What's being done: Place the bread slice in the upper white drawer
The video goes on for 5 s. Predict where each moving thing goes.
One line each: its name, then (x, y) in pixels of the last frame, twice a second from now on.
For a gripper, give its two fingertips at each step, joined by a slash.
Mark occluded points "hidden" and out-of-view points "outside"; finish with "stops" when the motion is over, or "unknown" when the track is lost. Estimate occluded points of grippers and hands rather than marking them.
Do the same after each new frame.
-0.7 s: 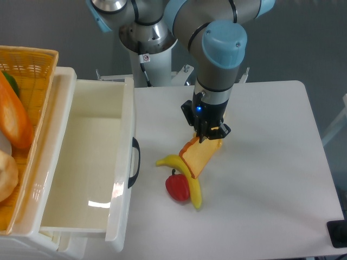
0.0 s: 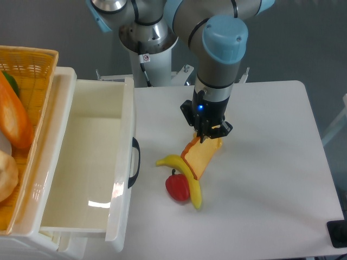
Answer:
bread slice: (201, 154) (205, 156) (199, 152) (184, 145) (139, 136) (102, 137) (90, 138) (88, 138) (85, 142) (82, 146) (80, 148)
gripper: (202, 139)/(201, 138) (201, 141)/(200, 141) (208, 140)/(206, 140) (183, 126)/(181, 125) (136, 113)/(134, 113) (96, 117)/(93, 116) (90, 121)/(87, 119) (95, 126)/(85, 123) (102, 127)/(79, 120) (122, 127)/(96, 119) (188, 129)/(153, 125)

